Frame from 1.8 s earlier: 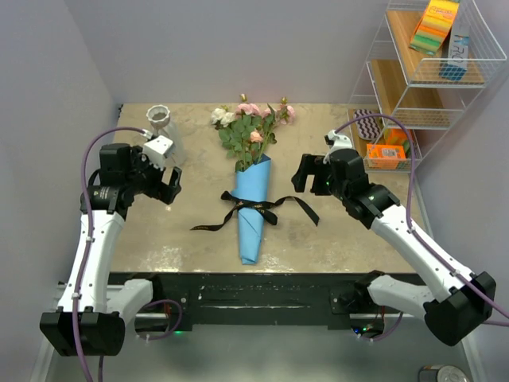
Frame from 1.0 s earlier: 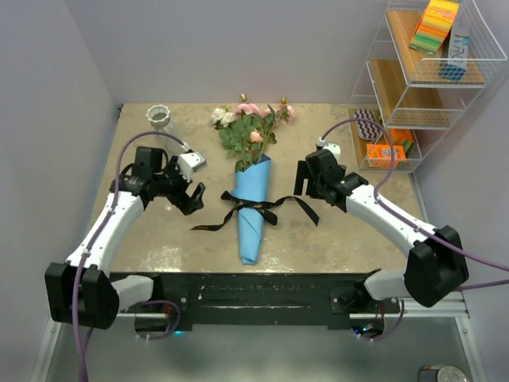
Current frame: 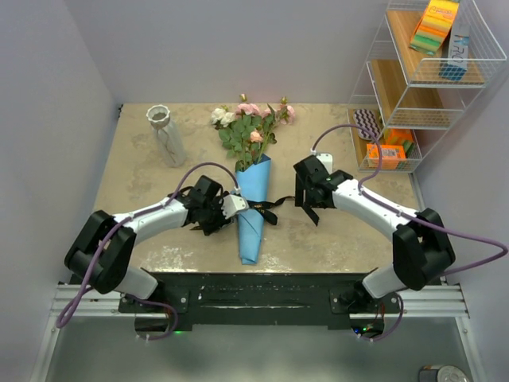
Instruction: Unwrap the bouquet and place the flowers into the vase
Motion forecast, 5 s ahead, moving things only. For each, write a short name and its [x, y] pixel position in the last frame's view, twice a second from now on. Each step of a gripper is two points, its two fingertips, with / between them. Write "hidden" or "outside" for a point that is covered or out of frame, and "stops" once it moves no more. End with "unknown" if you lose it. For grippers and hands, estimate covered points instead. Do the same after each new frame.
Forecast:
black ribbon: [255, 208] [255, 208] [254, 208] [254, 207] [252, 199] [255, 205] [250, 210] [241, 212] stops
blue wrapping paper: [251, 206] [251, 206] [251, 206] [251, 206] [251, 206] [253, 206] [260, 208] stops
robot's left gripper: [213, 219]/[218, 230] [213, 220]/[213, 220] [211, 219]/[211, 219] [209, 220]/[209, 220] [196, 189]/[196, 189] [153, 179]/[153, 179] [91, 180]/[120, 192] [184, 154]/[201, 179] [238, 164]/[248, 183] [246, 158]/[255, 176] [249, 165]/[254, 180]
robot's right gripper: [304, 202]/[329, 203] [280, 192]/[301, 204] [282, 194]/[294, 204] [288, 194]/[288, 194] [320, 165]/[320, 165] [373, 168]/[373, 168] [391, 161]/[410, 181] [379, 143]/[405, 163] [346, 163]/[368, 170] [339, 166]/[360, 171] [340, 166]/[359, 171]

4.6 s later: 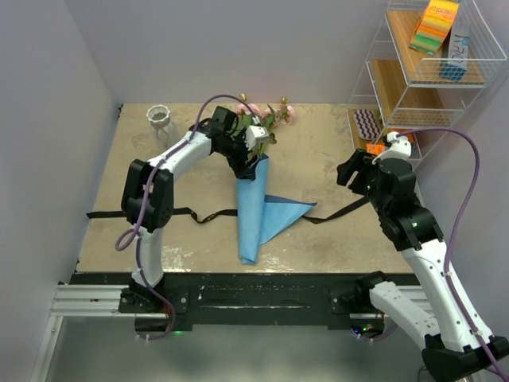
robot's left gripper: [247, 160]/[255, 178] [248, 167]/[253, 181] [250, 169]/[251, 175] [254, 163]/[254, 163] [266, 161]/[271, 181] [238, 161]/[246, 177] [243, 166]/[249, 182] [246, 177]/[248, 184] [249, 178]/[250, 179] [271, 167]/[275, 185] [235, 161]/[241, 177]

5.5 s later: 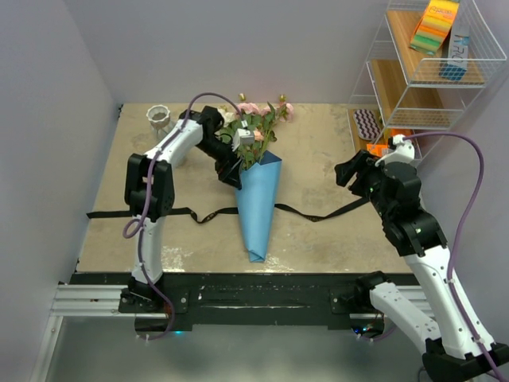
black ribbon: [239, 211] [239, 211] [239, 211] [239, 211] [239, 211] [239, 211] [239, 211] [242, 210] [246, 209] [253, 208] [254, 208]
blue wrapping paper: [258, 201] [258, 203] [262, 207] [263, 204] [263, 204] [263, 204] [262, 204] [262, 201] [266, 202] [271, 201] [272, 201]
robot's left gripper: [240, 174]/[242, 188] [242, 185]/[242, 189] [257, 175]/[257, 177] [271, 167]/[271, 184] [246, 181]/[248, 195] [247, 181]/[248, 194] [246, 190]/[245, 194] [248, 181]/[248, 181] [264, 170]/[271, 186] [243, 153]/[254, 167] [214, 164]/[230, 176]
robot's right gripper: [337, 166]/[356, 172] [336, 165]/[355, 172] [337, 165]/[357, 172] [338, 165]/[359, 172] [337, 167]/[358, 174] [335, 169]/[355, 176] [332, 168]/[353, 174] [331, 167]/[352, 174] [332, 168]/[354, 175] [307, 190]/[334, 187] [255, 240]/[271, 218]

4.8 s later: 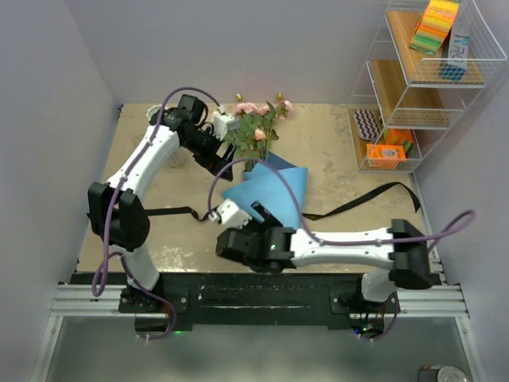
blue wrapping paper: [272, 201] [272, 201] [272, 201] [273, 201] [275, 201] [279, 202] [284, 203] [301, 209] stops
robot's left gripper: [217, 166]/[232, 179] [199, 157]/[215, 166] [196, 156]/[212, 166] [195, 155]/[210, 166] [192, 155]/[206, 166] [191, 155]/[205, 168] [195, 156]/[209, 169] [265, 187]/[272, 205] [279, 168]/[286, 188] [274, 168]/[282, 186] [262, 176]/[262, 176]
robot's right gripper: [245, 235]/[267, 214] [266, 237]/[276, 218] [278, 213]/[292, 199] [257, 228]/[272, 211] [264, 218]/[278, 202] [263, 193]/[286, 186] [326, 165]/[354, 169] [327, 156]/[362, 162] [317, 160]/[352, 161] [318, 161]/[352, 161] [318, 171]/[349, 174]

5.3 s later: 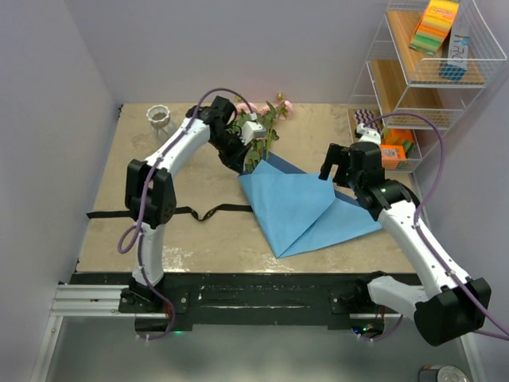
blue wrapping paper: [302, 208] [303, 208] [303, 208] [303, 208] [295, 210] [287, 211] [274, 216] [270, 218] stops
robot's left gripper: [243, 173]/[243, 173] [231, 179]/[231, 179] [227, 174]/[228, 174] [222, 173]/[223, 174] [203, 156]/[206, 157] [141, 134]/[157, 138] [119, 132]/[151, 142] [163, 142]/[185, 156] [221, 180]/[235, 191] [227, 188]/[241, 197] [237, 195]/[245, 201]
robot's right gripper: [322, 168]/[349, 174] [317, 176]/[339, 182] [317, 177]/[329, 181] [319, 176]/[319, 176] [281, 164]/[281, 164] [204, 198]/[204, 198] [162, 217]/[183, 206] [220, 163]/[245, 156] [272, 165]/[295, 159] [280, 169]/[300, 164] [281, 171]/[292, 168]

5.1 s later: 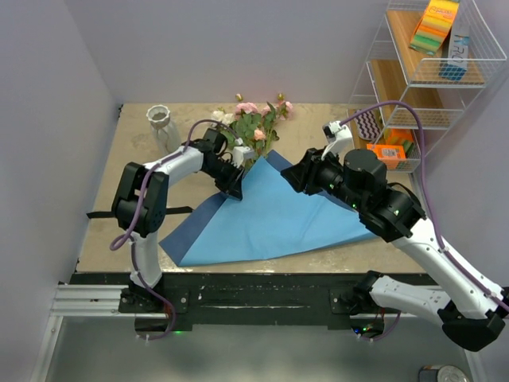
blue wrapping paper: [269, 219] [269, 219] [269, 219] [269, 219] [269, 219] [269, 219] [269, 219] [271, 220] [276, 228] [281, 240] [280, 256]
robot's left gripper: [240, 196]/[242, 199] [242, 190]/[244, 193] [245, 191]/[255, 211] [235, 187]/[244, 199] [232, 188]/[242, 200] [236, 193]/[238, 196] [236, 195]/[237, 196] [254, 202]/[254, 203] [236, 262]/[235, 264] [239, 259]/[222, 287] [189, 150]/[203, 178]
robot's right gripper: [282, 171]/[290, 169] [285, 171]/[289, 170] [291, 159]/[299, 157] [293, 164]/[301, 162] [294, 167]/[300, 166] [292, 171]/[297, 170] [290, 170]/[295, 169] [291, 158]/[297, 157] [293, 153]/[302, 151] [284, 172]/[303, 169] [305, 179]/[324, 175]

